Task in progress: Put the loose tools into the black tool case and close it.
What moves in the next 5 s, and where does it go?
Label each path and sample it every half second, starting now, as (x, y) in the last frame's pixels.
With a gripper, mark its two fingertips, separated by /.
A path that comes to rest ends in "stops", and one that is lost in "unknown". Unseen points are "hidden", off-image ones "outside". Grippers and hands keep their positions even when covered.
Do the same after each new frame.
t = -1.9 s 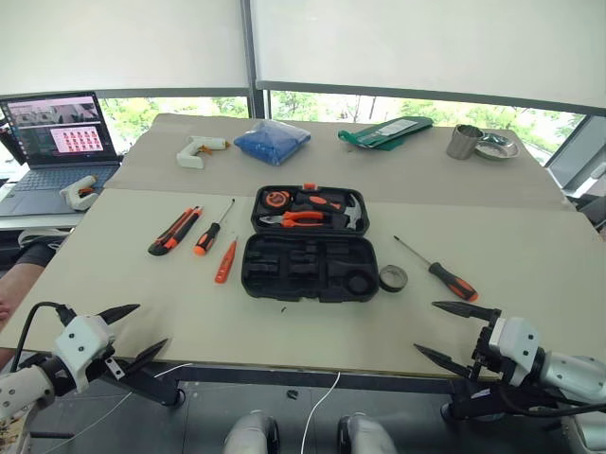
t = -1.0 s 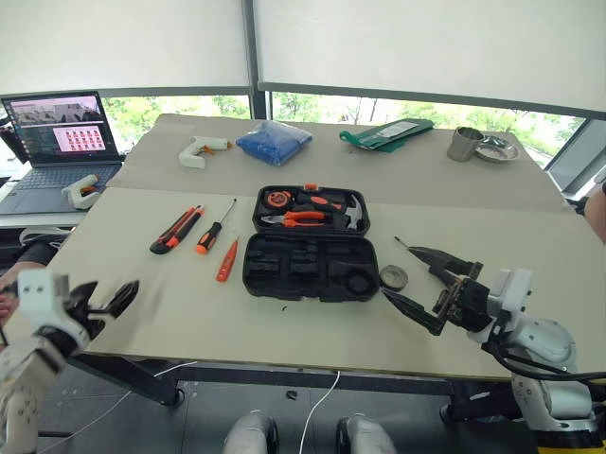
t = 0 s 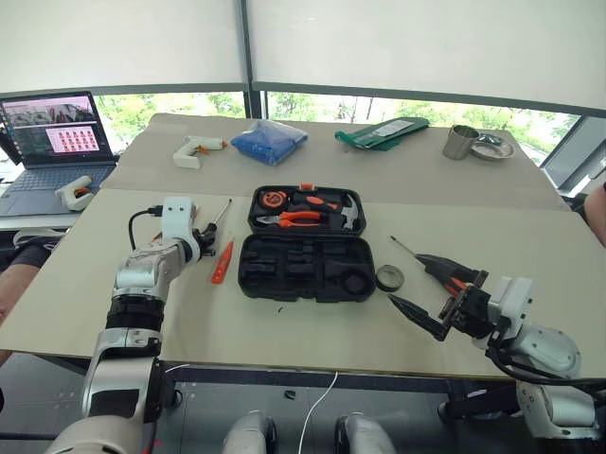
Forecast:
small orange-black screwdriver: (212, 231) (220, 187) (301, 236) (298, 242) (298, 244) (304, 246) (305, 246) (297, 247) stops
large black-orange screwdriver: (441, 273) (441, 273) (441, 273) (441, 273) (441, 273) (441, 273) (441, 273) (441, 273) (441, 273) (413, 262) (365, 244)
left gripper: (196, 227)/(214, 225) (230, 175)/(238, 180) (294, 234)/(296, 239) (293, 240)/(295, 246) (289, 217)/(297, 241) (303, 232)/(306, 242) (306, 240)/(308, 245) (257, 279)/(265, 313) (252, 276)/(264, 317) (246, 265)/(263, 302) (229, 252)/(253, 284)
right gripper: (414, 255)/(387, 294) (447, 242)/(414, 277) (441, 233)/(412, 271) (439, 241)/(410, 280) (435, 245)/(407, 285) (431, 247)/(402, 285) (450, 253)/(417, 284) (520, 317)/(481, 337) (489, 282)/(462, 306) (435, 258)/(418, 279) (381, 241)/(375, 257)

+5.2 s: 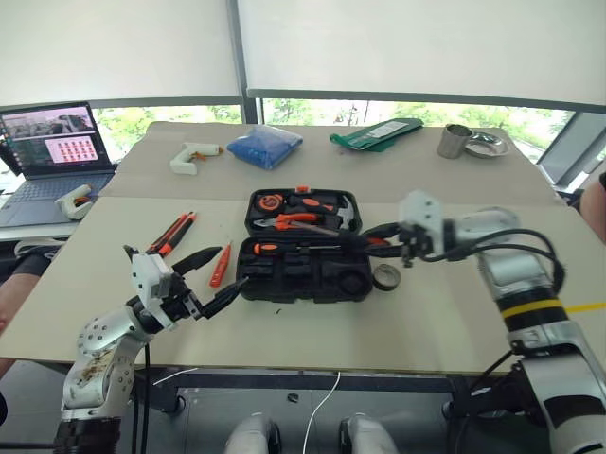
large black-orange screwdriver: (346, 236) (325, 255) stops
orange voltage tester pen: (224, 262) (224, 262) (224, 262) (224, 262) (224, 262) (224, 262) (224, 262) (224, 262) (224, 262) (218, 259) (239, 249)
left gripper: (223, 247)/(249, 277) (216, 256)/(243, 284) (219, 259)/(246, 288) (219, 260)/(247, 289) (219, 263)/(248, 292) (205, 268)/(234, 295) (138, 287)/(173, 304) (125, 292)/(163, 300) (197, 266)/(234, 272) (205, 261)/(227, 266) (234, 248)/(242, 255)
right gripper: (360, 235)/(358, 249) (344, 250)/(343, 262) (343, 245)/(342, 258) (329, 210)/(322, 238) (316, 232)/(315, 244) (319, 246)/(317, 257) (371, 236)/(361, 270) (407, 251)/(394, 293) (395, 224)/(381, 270) (392, 225)/(378, 274) (397, 226)/(383, 275)

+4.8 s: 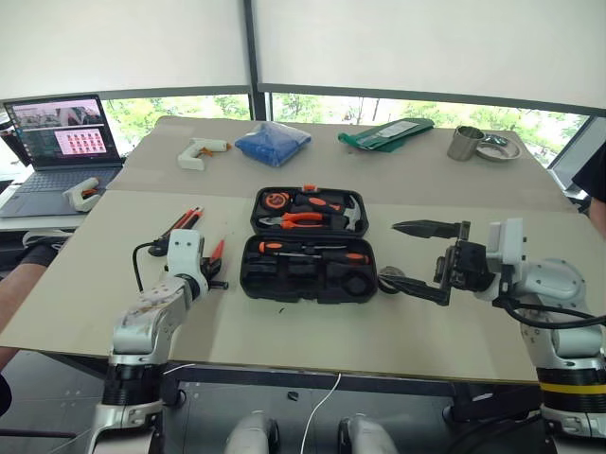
orange voltage tester pen: (214, 257) (276, 237) (287, 260) (284, 260) (281, 261) stops
left gripper: (209, 258)/(220, 261) (271, 233)/(275, 246) (285, 255)/(285, 267) (285, 244)/(284, 260) (284, 233)/(284, 253) (285, 226)/(287, 245) (288, 251)/(288, 259) (250, 261)/(259, 267) (185, 268)/(210, 275) (101, 302)/(141, 304) (129, 268)/(165, 271)
right gripper: (391, 226)/(377, 276) (406, 227)/(392, 274) (408, 236)/(393, 283) (408, 237)/(393, 284) (408, 239)/(394, 286) (408, 242)/(394, 288) (404, 241)/(390, 288) (402, 239)/(388, 285) (401, 236)/(385, 280) (397, 232)/(381, 274) (385, 236)/(369, 279)

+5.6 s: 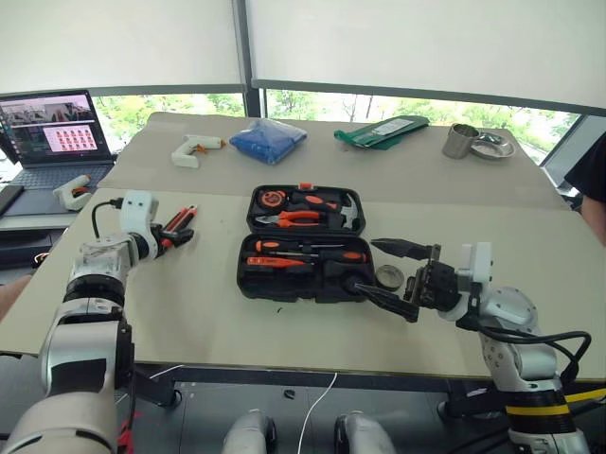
orange-black utility knife: (174, 232) (210, 219) (251, 240) (273, 260) (294, 280) (296, 281) (297, 282) (293, 285) stops
left gripper: (163, 227)/(193, 232) (203, 217)/(219, 229) (247, 234)/(253, 251) (266, 254)/(270, 269) (285, 274)/(287, 288) (298, 271)/(299, 282) (315, 269)/(313, 274) (312, 270)/(310, 275) (294, 267)/(295, 281) (260, 252)/(268, 296) (247, 271)/(253, 315)
right gripper: (370, 242)/(354, 285) (380, 245)/(364, 289) (394, 247)/(379, 292) (398, 250)/(383, 294) (402, 253)/(388, 296) (402, 254)/(387, 296) (401, 256)/(385, 296) (401, 258)/(384, 298) (415, 270)/(397, 307) (450, 290)/(432, 324) (396, 269)/(390, 301)

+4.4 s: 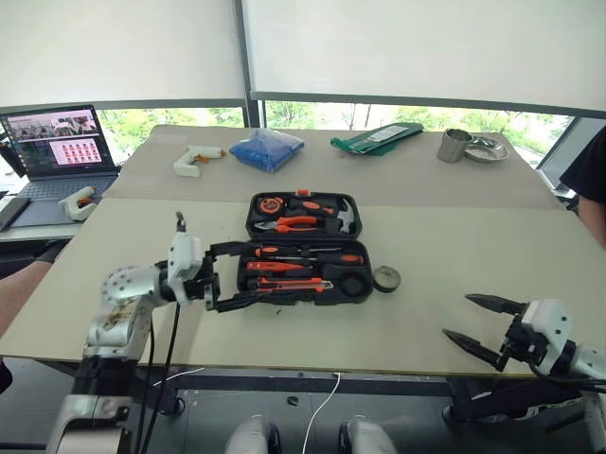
small orange-black screwdriver: (294, 248) (294, 248) (294, 248) (294, 248) (294, 248) (294, 248) (292, 248) (292, 256) (297, 268) (301, 277) (301, 277)
large black-orange screwdriver: (324, 255) (324, 255) (324, 255) (324, 255) (324, 255) (323, 256) (321, 257) (321, 265) (329, 278) (334, 288) (334, 288)
orange voltage tester pen: (278, 265) (278, 265) (278, 265) (278, 265) (278, 265) (278, 265) (274, 265) (273, 274) (279, 287) (283, 297) (283, 297)
orange-black utility knife: (290, 285) (290, 285) (290, 285) (290, 285) (290, 285) (289, 285) (287, 285) (287, 294) (294, 309) (299, 321) (299, 321)
black tape roll: (391, 278) (391, 278) (393, 277) (373, 259) (356, 280) (353, 282) (351, 282) (353, 291) (363, 306) (370, 318) (370, 318)
black tool case: (308, 246) (308, 246) (308, 246) (308, 246) (308, 246) (307, 246) (303, 247) (303, 255) (310, 267) (315, 276) (315, 276)
left gripper: (264, 247)/(272, 291) (244, 271)/(251, 315) (259, 270)/(263, 315) (261, 270)/(268, 316) (254, 271)/(263, 315) (234, 257)/(246, 292) (237, 244)/(243, 260) (240, 242)/(243, 247) (236, 249)/(243, 259) (217, 256)/(233, 270) (253, 243)/(259, 251)
right gripper: (464, 296)/(442, 329) (396, 268)/(390, 305) (395, 276)/(391, 287) (372, 263)/(366, 271) (358, 277)/(353, 291) (355, 256)/(351, 286) (358, 247)/(357, 261) (365, 248)/(364, 253) (382, 257)/(376, 267) (406, 253)/(392, 264) (380, 247)/(374, 254)

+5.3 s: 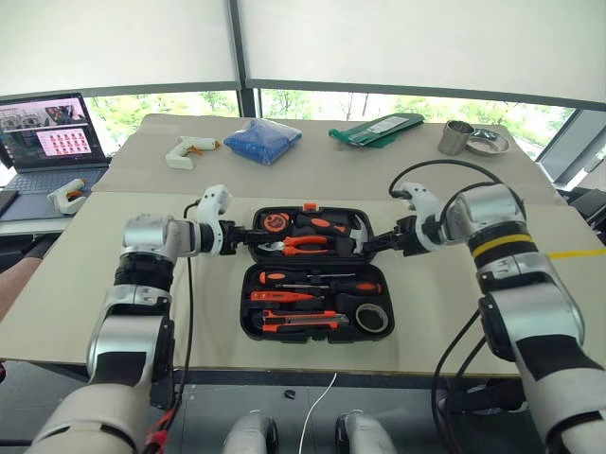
black tool case: (315, 276) (317, 258) (323, 259) (327, 299) (334, 307) (328, 299) (328, 291) (329, 286) (326, 287) stops
left gripper: (275, 235)/(275, 239) (259, 223)/(263, 228) (247, 229)/(252, 234) (231, 271)/(242, 292) (244, 255)/(249, 263) (265, 261)/(266, 266) (269, 248)/(270, 253) (296, 249)/(296, 253) (332, 267)/(332, 272) (329, 267)/(329, 272) (327, 268)/(327, 272)
right gripper: (364, 243)/(364, 249) (370, 228)/(370, 234) (384, 232)/(383, 237) (435, 260)/(415, 281) (420, 322)/(412, 333) (375, 325)/(374, 331) (390, 304)/(389, 309) (400, 293)/(399, 297) (377, 307)/(376, 310) (362, 318)/(361, 322) (359, 314)/(358, 318)

